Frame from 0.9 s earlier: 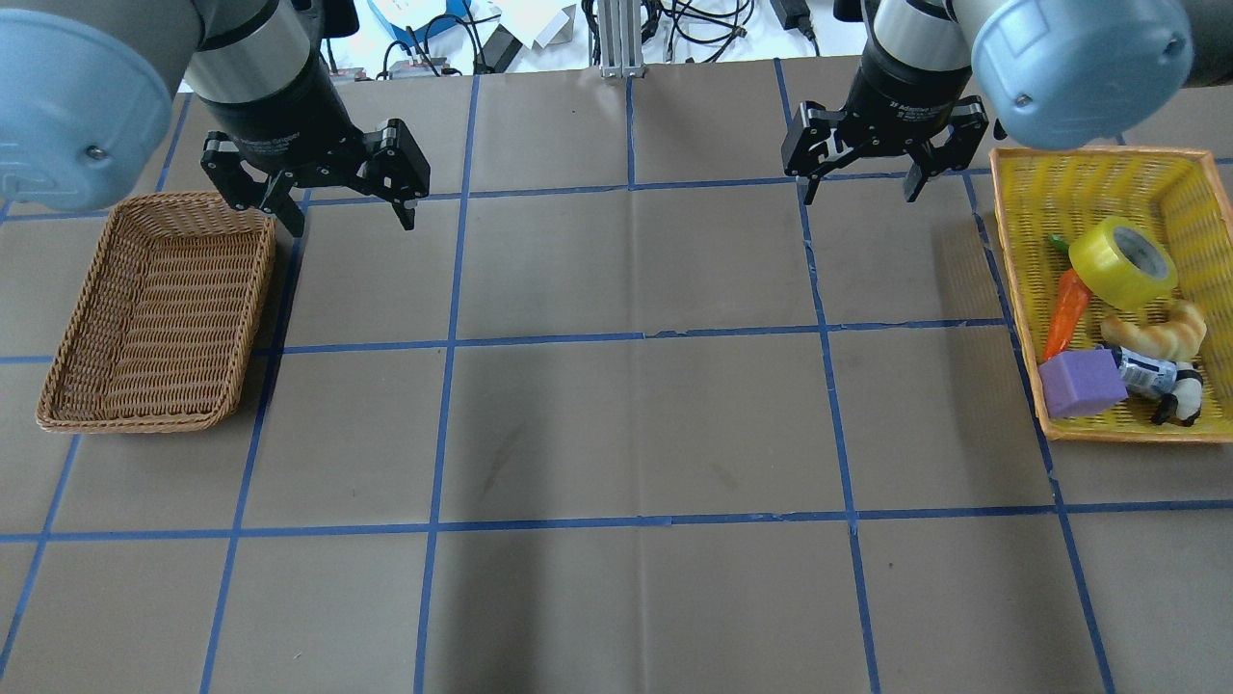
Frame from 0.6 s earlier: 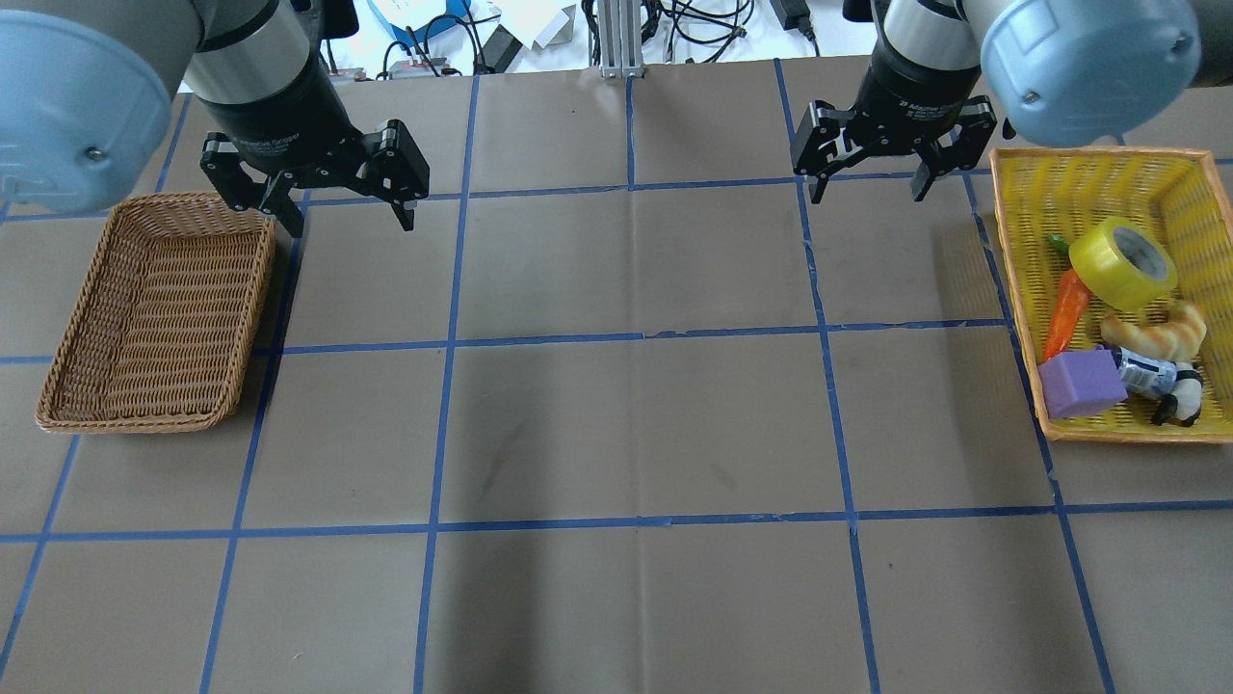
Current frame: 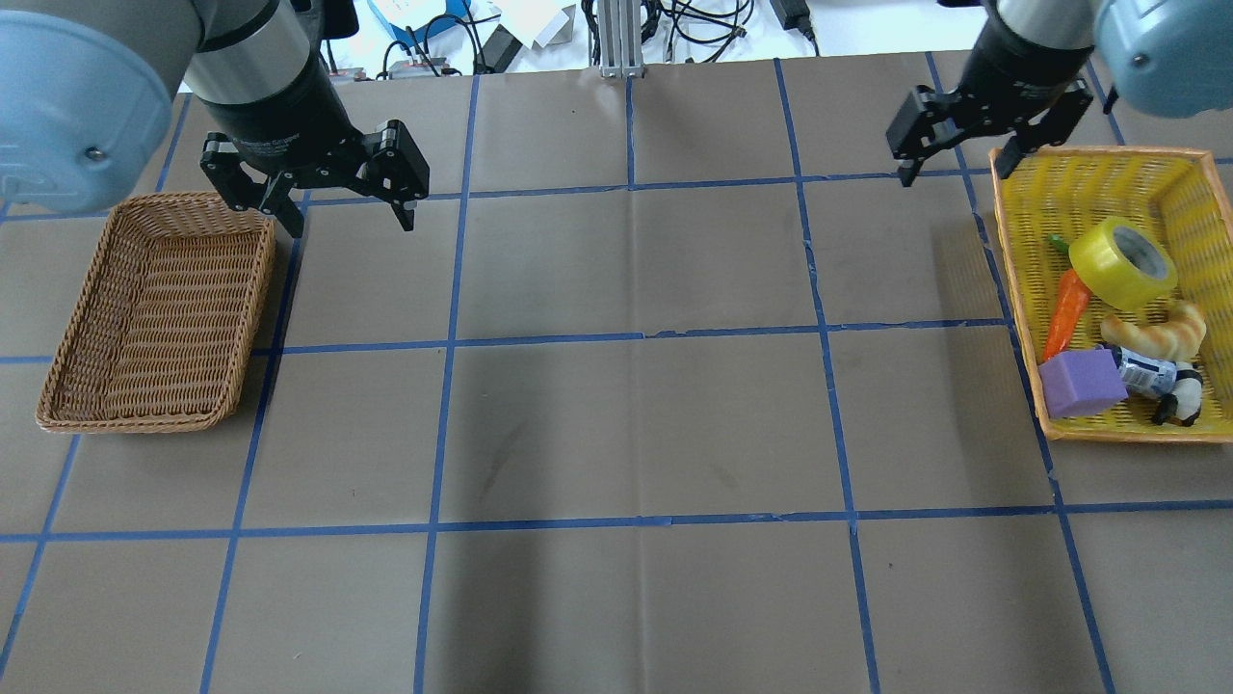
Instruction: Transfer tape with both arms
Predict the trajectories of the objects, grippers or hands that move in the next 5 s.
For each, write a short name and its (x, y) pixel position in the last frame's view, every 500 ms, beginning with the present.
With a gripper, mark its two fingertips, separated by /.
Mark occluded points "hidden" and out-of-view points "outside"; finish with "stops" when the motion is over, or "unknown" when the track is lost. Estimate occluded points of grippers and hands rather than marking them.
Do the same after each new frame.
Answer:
yellow tape roll: (1123, 264) (1123, 264) (1123, 264) (1124, 264) (1148, 251) (1111, 213) (921, 252) (723, 336) (652, 372) (637, 378) (624, 384)
robot's right gripper: (909, 180)/(998, 173) (1064, 185)/(1134, 181) (1088, 225)/(1142, 222) (1076, 258)/(1123, 253) (1111, 264)/(1124, 262) (1103, 198)/(1119, 195) (855, 233)/(874, 230) (668, 330)/(686, 330) (587, 346)/(621, 351) (693, 223)/(777, 229) (805, 164)/(897, 173)

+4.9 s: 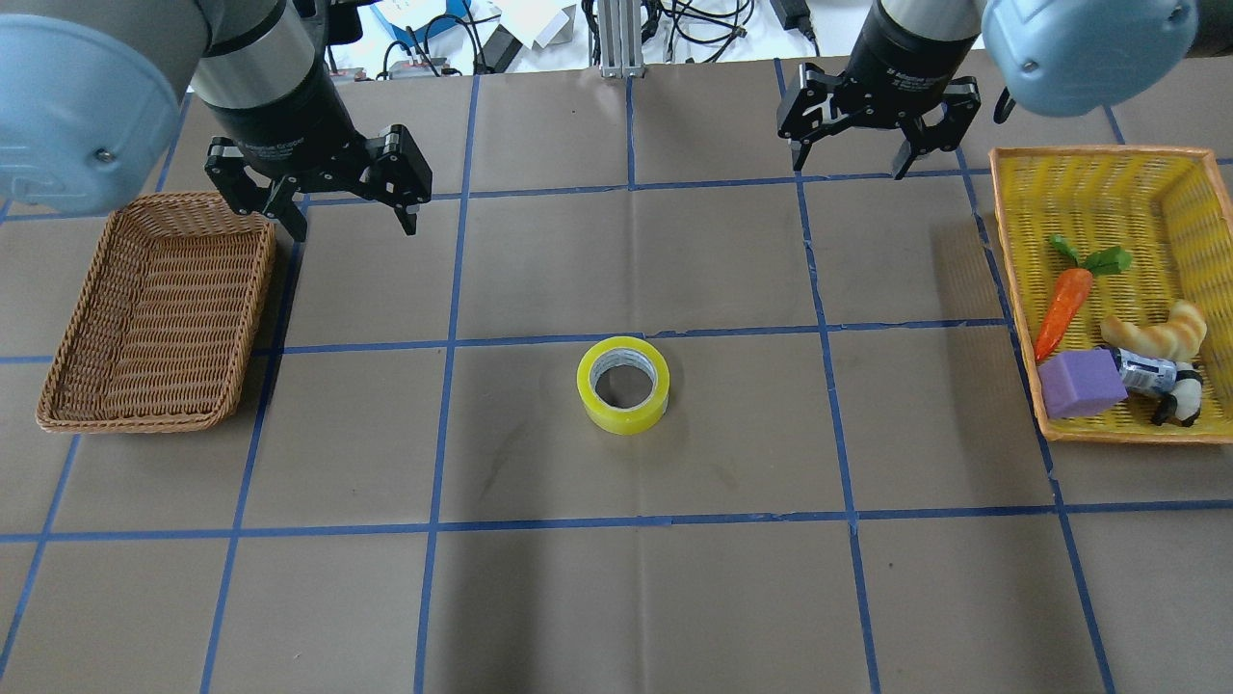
yellow tape roll: (624, 384) (624, 384) (624, 384) (624, 384) (624, 384) (600, 368) (477, 290) (276, 266) (177, 296) (172, 320) (173, 322)
robot's left gripper: (309, 234)/(409, 227) (328, 256)/(425, 250) (402, 297)/(487, 292) (522, 362)/(593, 364) (565, 397)/(616, 401) (569, 380)/(585, 381) (440, 295)/(457, 293) (217, 226)/(235, 228) (122, 282)/(144, 284) (113, 257)/(177, 264) (221, 231)/(308, 223)
robot's right gripper: (798, 165)/(890, 173) (810, 173)/(903, 182) (814, 180)/(906, 187) (854, 181)/(944, 186) (860, 187)/(951, 193) (856, 187)/(946, 193) (847, 194)/(938, 200) stops

